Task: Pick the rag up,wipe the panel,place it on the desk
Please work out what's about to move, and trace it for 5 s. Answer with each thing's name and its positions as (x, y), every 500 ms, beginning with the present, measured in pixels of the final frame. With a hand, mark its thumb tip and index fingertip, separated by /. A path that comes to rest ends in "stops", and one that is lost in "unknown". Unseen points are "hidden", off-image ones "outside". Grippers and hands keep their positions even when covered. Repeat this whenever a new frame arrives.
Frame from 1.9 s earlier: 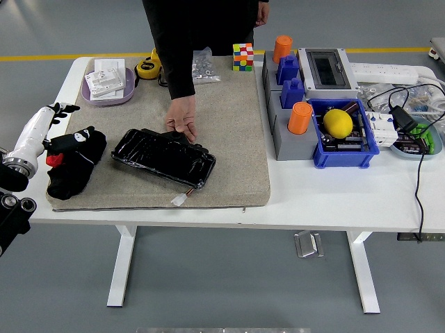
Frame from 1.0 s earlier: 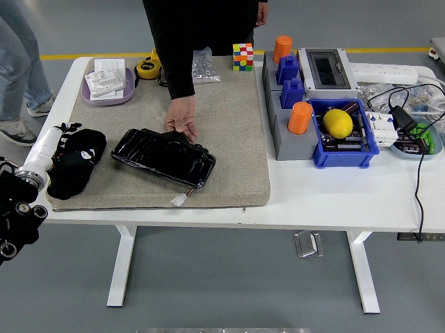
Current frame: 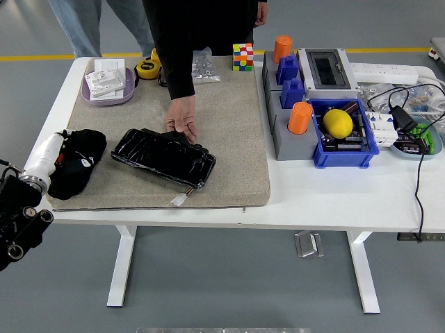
black rag: (76, 164) (75, 165) (75, 166) (73, 165) (80, 155) (99, 141) (113, 147) (134, 153) (155, 161) (172, 170) (182, 176)
robot hand: (93, 160)/(84, 137) (91, 160)/(83, 139) (88, 159)/(81, 139) (86, 156)/(80, 137) (94, 146)/(87, 126) (113, 133)/(105, 112) (127, 141)/(120, 118) (148, 147)/(143, 124) (171, 157)/(170, 134) (188, 169)/(192, 144) (199, 176)/(204, 151)

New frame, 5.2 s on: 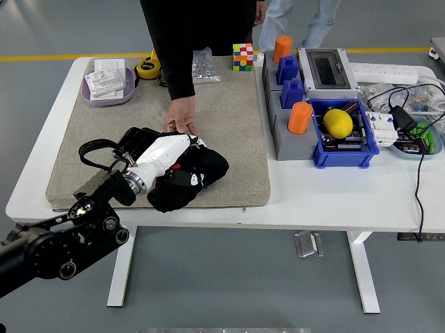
black rag: (186, 178) (186, 176) (166, 165) (148, 158) (125, 150) (118, 150) (138, 154) (166, 166) (184, 176) (172, 170) (155, 162)
robot hand: (204, 178)/(209, 152) (204, 175)/(209, 150) (182, 163)/(184, 139) (164, 155)/(163, 130) (141, 146)/(136, 122) (134, 146)/(129, 120) (154, 150)/(151, 126) (182, 164)/(184, 139) (202, 174)/(207, 149) (189, 167)/(193, 143) (171, 159)/(172, 134)

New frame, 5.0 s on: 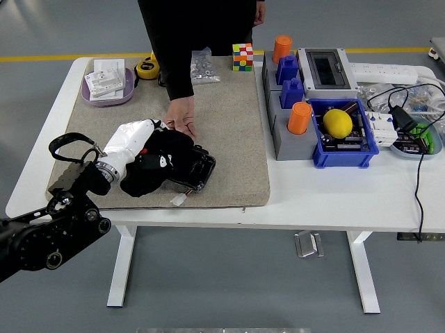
black rag: (155, 162) (131, 154) (111, 149) (112, 149) (133, 155) (157, 165) (174, 173) (178, 176) (160, 168) (131, 159) (105, 155)
robot hand: (171, 159)/(172, 134) (147, 151)/(143, 125) (127, 144)/(122, 119) (127, 144)/(121, 119) (149, 151)/(146, 126) (174, 162)/(176, 137) (191, 171)/(195, 146) (195, 175)/(200, 149) (176, 165)/(178, 140) (146, 154)/(143, 130) (119, 149)/(114, 126)

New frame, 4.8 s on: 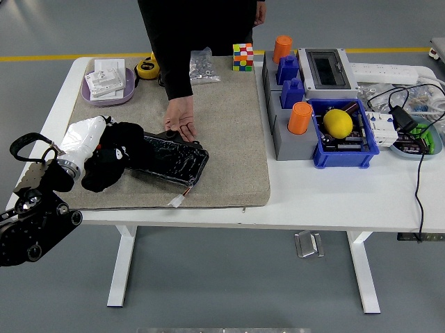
black rag: (112, 156) (95, 153) (79, 147) (77, 158) (75, 165) stops
robot hand: (126, 151)/(122, 128) (109, 146)/(103, 124) (94, 139)/(86, 118) (91, 149)/(84, 130) (89, 156)/(83, 137) (92, 148)/(80, 126) (97, 131)/(82, 106) (102, 99)/(83, 77) (84, 82)/(76, 73) (75, 74)/(72, 70) (74, 75)/(71, 71)

